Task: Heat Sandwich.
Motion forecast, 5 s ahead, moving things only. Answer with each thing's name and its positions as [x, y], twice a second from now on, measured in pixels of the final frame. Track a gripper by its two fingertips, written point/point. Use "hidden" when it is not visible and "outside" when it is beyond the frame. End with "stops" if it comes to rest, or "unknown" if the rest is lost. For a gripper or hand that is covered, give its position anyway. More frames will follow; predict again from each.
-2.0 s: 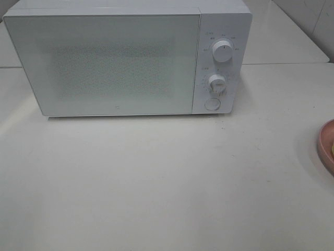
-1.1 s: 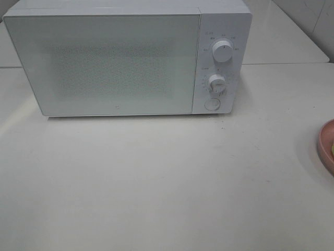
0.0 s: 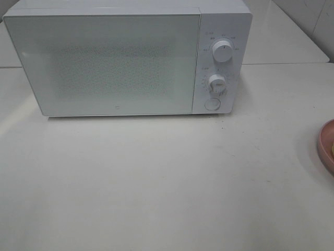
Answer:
black robot gripper: outside outside [316, 76]/[319, 76] [288, 87]/[291, 87] [259, 101]/[262, 101] [247, 112]/[250, 112] [246, 117]/[249, 119] [246, 121]/[248, 124] [247, 123]/[247, 126] [244, 126]/[245, 129] [238, 124]/[238, 127]

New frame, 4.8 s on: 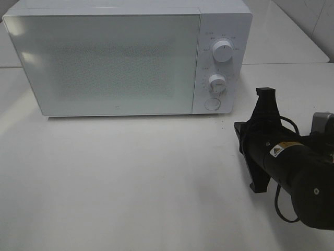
white microwave door: [107, 65] [107, 65] [107, 65] [107, 65] [107, 65] [107, 65] [106, 74] [94, 90] [69, 113] [56, 121] [56, 121]
black robot gripper: [243, 127]/[243, 130] [231, 119]/[231, 122] [221, 112]/[221, 115] [216, 106]/[216, 109] [216, 105]/[216, 108] [213, 103]/[213, 106] [212, 102]/[212, 106] [211, 102]/[211, 105] [211, 102]/[211, 105] [210, 103]/[210, 106] [206, 114]/[208, 117]

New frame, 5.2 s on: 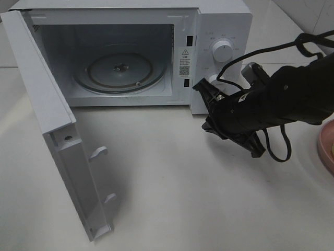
black robot gripper: [205, 121]/[207, 124] [229, 158]/[234, 159] [256, 158]/[270, 158] [283, 158]/[305, 157] [304, 159]/[333, 157] [302, 163]/[333, 157] [303, 173]/[333, 160] [314, 172]/[333, 162] [325, 172]/[332, 164] [328, 170]/[332, 162] [332, 163]/[333, 155]

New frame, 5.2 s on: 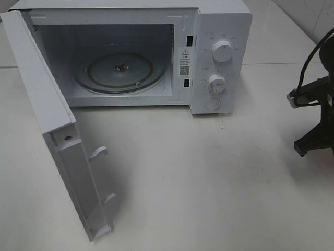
pink plate: hidden hidden [333, 140] [325, 146] [290, 152] [256, 155] [223, 152] [190, 150] [185, 138] [179, 131] [168, 127]
sandwich: hidden hidden hidden [327, 141] [294, 145] [262, 148] [231, 146] [198, 142] [193, 130] [187, 123] [176, 119]
black robot gripper: [333, 160]/[333, 153] [331, 157]/[333, 150] [316, 167]/[325, 159] [300, 182]/[306, 172] [278, 198]/[282, 186] [258, 209]/[260, 196] [245, 201]/[244, 188] [230, 192]/[225, 181] [230, 172]/[224, 162] [226, 161]/[220, 151] [213, 155]/[207, 146]

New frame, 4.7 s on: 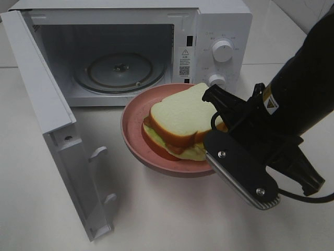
pink plate: [176, 130] [163, 124] [141, 111] [127, 103] [116, 94] [110, 85] [110, 78] [113, 74] [116, 69] [119, 71] [120, 72]
sandwich: [184, 122] [170, 118] [149, 106] [135, 99] [124, 91] [118, 83] [118, 76] [121, 71] [124, 66] [126, 67] [126, 67]
black robot gripper: [223, 158]/[217, 150] [206, 152]/[200, 144] [176, 135]/[172, 128] [157, 126]/[154, 119] [142, 117]/[139, 110] [131, 108]/[129, 101] [127, 102]/[126, 95] [126, 97]/[125, 90] [125, 91]/[125, 85] [128, 91]/[127, 85] [128, 96]/[128, 80]

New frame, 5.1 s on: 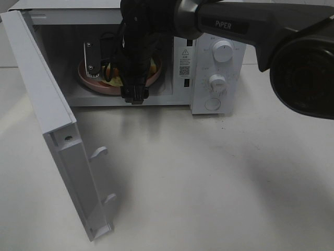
black robot gripper: [128, 97]/[128, 79] [128, 98]/[129, 79] [143, 106]/[145, 86] [158, 114]/[162, 93] [173, 122]/[178, 100] [205, 140]/[208, 122] [259, 161]/[265, 139] outside outside outside outside

